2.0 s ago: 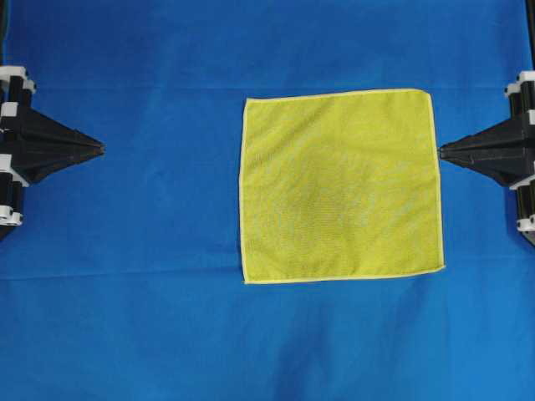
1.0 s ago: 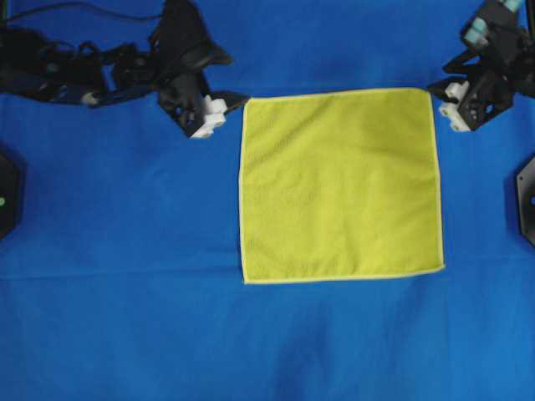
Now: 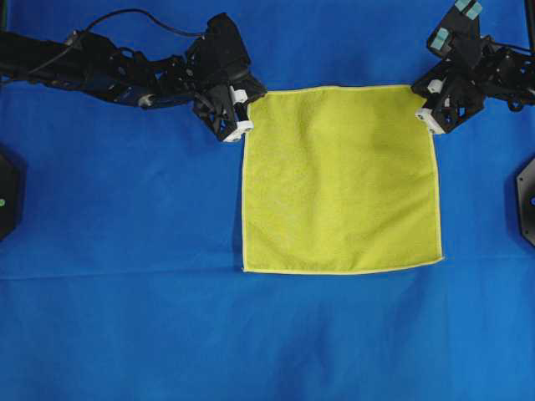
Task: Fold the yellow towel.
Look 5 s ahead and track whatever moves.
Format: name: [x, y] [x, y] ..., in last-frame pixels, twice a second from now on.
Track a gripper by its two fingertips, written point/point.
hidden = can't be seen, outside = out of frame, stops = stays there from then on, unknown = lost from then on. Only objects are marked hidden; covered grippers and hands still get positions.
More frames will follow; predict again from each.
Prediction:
yellow towel: [341, 179] [341, 179] [340, 180] [341, 188] [342, 210] [339, 220] [339, 222] [340, 222] [341, 222] [341, 222] [338, 218]
robot's left gripper: [260, 90]/[262, 95] [257, 75]/[259, 81] [257, 69]/[259, 75] [263, 107]/[265, 114] [262, 196]/[261, 203] [252, 255]/[251, 262] [257, 253]/[254, 272] [264, 221]/[257, 261] [268, 161]/[268, 197] [262, 161]/[263, 192] [248, 175]/[248, 183]
robot's right gripper: [417, 94]/[426, 83] [425, 82]/[434, 71] [431, 76]/[440, 65] [441, 104]/[451, 92] [441, 187]/[447, 174] [431, 245]/[435, 231] [428, 253]/[433, 238] [423, 242]/[435, 197] [424, 189]/[445, 150] [416, 191]/[436, 155] [422, 178]/[430, 165]

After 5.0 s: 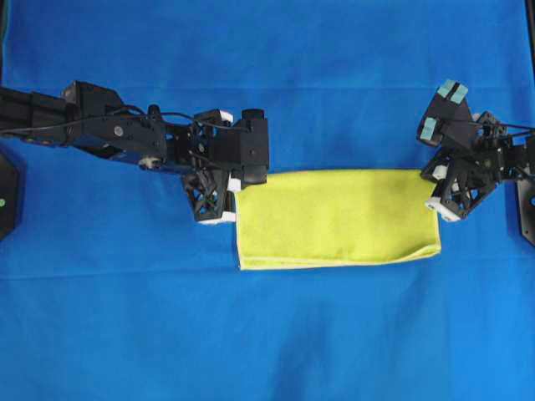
yellow towel: [338, 218] [342, 202] [359, 177] [369, 170] [370, 166] [371, 162] [388, 164] [375, 170] [327, 170] [324, 170] [318, 172]
robot's left gripper: [248, 175]/[248, 183] [257, 164]/[257, 172] [268, 185]/[268, 194] [293, 215]/[292, 225] [362, 257]/[359, 266] [377, 259]/[374, 269] [426, 270]/[423, 280] [363, 267]/[362, 276] [304, 267]/[303, 276] [305, 255]/[299, 290] [267, 233]/[254, 287]
robot's right gripper: [422, 178]/[430, 165] [433, 161]/[441, 148] [449, 138]/[458, 125] [439, 104]/[450, 91] [373, 44]/[383, 31] [346, 34]/[356, 21] [417, 43]/[429, 30] [354, 59]/[363, 46] [295, 66]/[303, 53] [292, 73]/[308, 45] [308, 76]/[334, 35]

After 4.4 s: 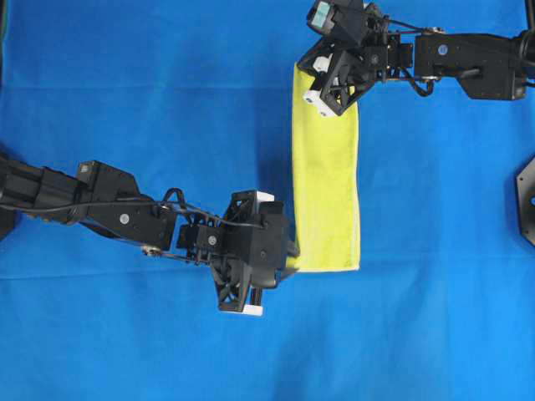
yellow towel: [325, 170] [319, 172] [313, 174] [310, 175] [310, 175] [310, 175] [311, 171] [312, 160] [313, 150] [315, 146] [318, 154]
robot's left gripper: [305, 261]/[302, 282] [274, 236]/[262, 289] [231, 178]/[224, 234] [158, 133]/[156, 189] [178, 117]/[180, 174] [254, 64]/[267, 111] [272, 62]/[286, 102] [279, 66]/[284, 78] [282, 66]/[285, 73] [281, 37]/[283, 44] [284, 81]/[285, 90]
robot's right gripper: [295, 68]/[305, 51] [301, 76]/[327, 35] [370, 96]/[392, 48] [427, 126]/[444, 78] [414, 113]/[434, 66] [360, 96]/[384, 56] [336, 102]/[359, 65] [345, 88]/[357, 69] [348, 83]/[356, 71] [352, 50]/[362, 38] [361, 76]/[371, 63]

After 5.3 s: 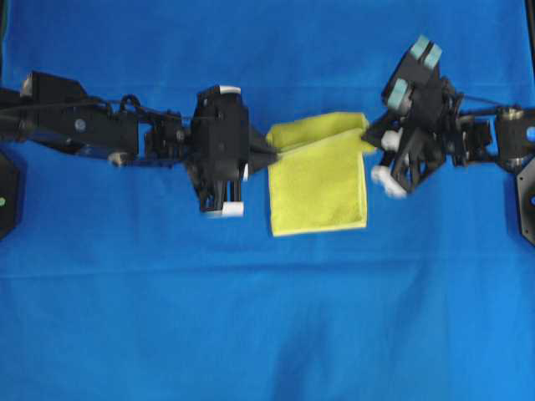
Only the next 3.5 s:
yellow towel: [318, 175] [317, 185] stops
robot's left gripper: [275, 160]/[274, 168] [270, 228]/[268, 235] [273, 230]/[272, 241] [274, 214]/[267, 258] [228, 190]/[219, 241] [137, 155]/[128, 209] [80, 144]/[74, 196] [80, 141]/[75, 192]
robot's right gripper: [365, 140]/[374, 126] [361, 191]/[369, 177] [356, 200]/[366, 181] [343, 227]/[359, 187] [390, 180]/[409, 133] [463, 153]/[477, 102] [476, 153]/[486, 108] [476, 148]/[487, 104]

